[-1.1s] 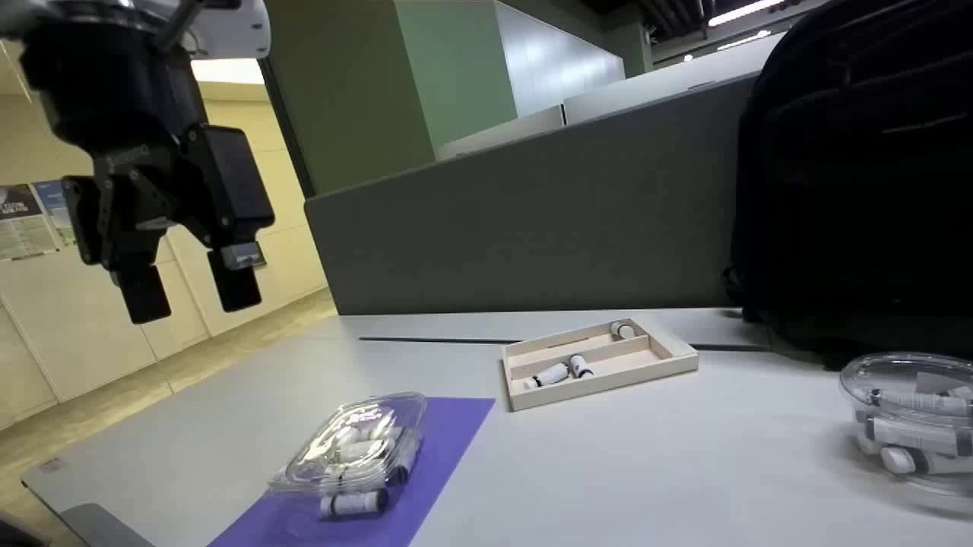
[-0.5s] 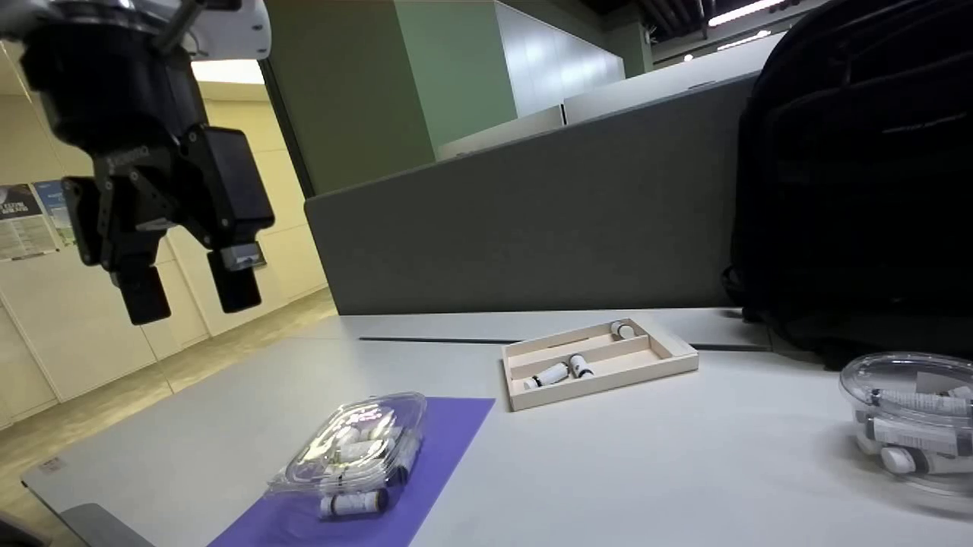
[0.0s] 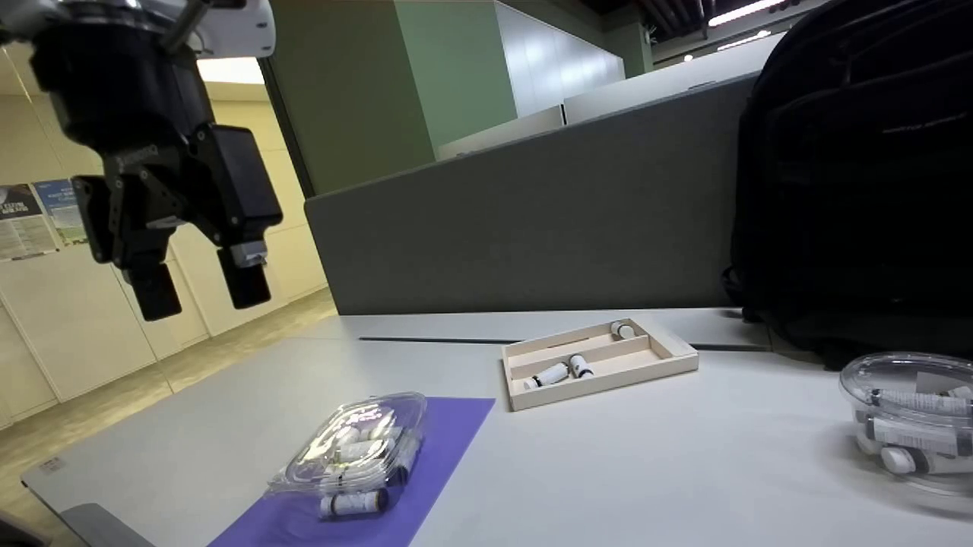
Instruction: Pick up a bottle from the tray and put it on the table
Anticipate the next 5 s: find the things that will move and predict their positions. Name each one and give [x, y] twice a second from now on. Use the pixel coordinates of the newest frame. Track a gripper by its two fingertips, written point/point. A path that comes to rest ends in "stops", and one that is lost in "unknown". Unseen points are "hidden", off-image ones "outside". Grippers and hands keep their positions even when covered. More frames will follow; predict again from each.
gripper: [254, 302]/[170, 314] [429, 257]/[359, 270] [519, 262]/[456, 270] [545, 271]/[488, 274] [569, 287]/[513, 291] [577, 290]/[523, 295] [573, 339]/[522, 342] [572, 351]/[521, 354] [571, 365]/[520, 367] [565, 379]/[531, 380] [555, 381]/[540, 381]

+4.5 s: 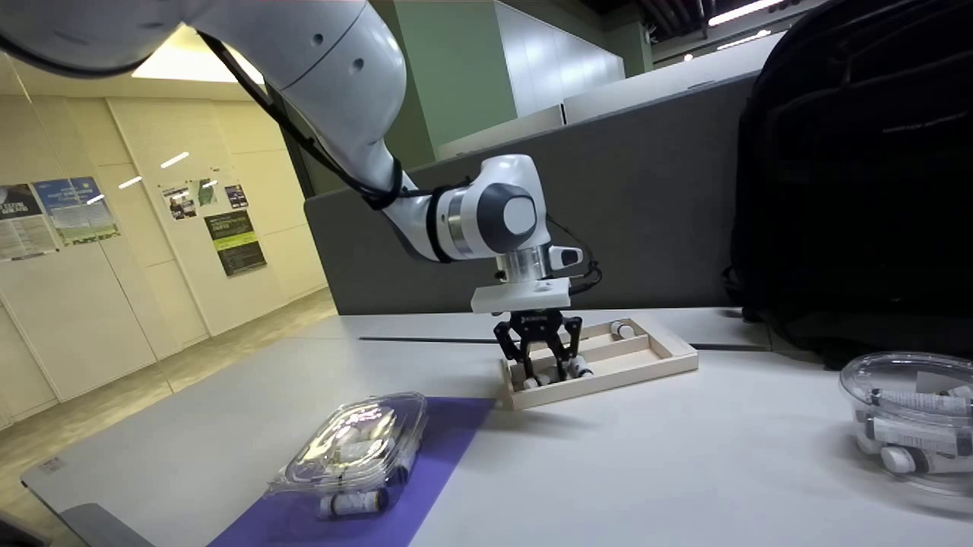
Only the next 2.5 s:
small white bottle with dark cap: [546, 377] [534, 373] [523, 369] [504, 383] [485, 397] [467, 410]
gripper: [564, 380]/[532, 380] [554, 380]/[539, 381] [537, 364]/[522, 366] [499, 373]/[483, 376] [483, 400]/[466, 404] [494, 398]/[449, 409]

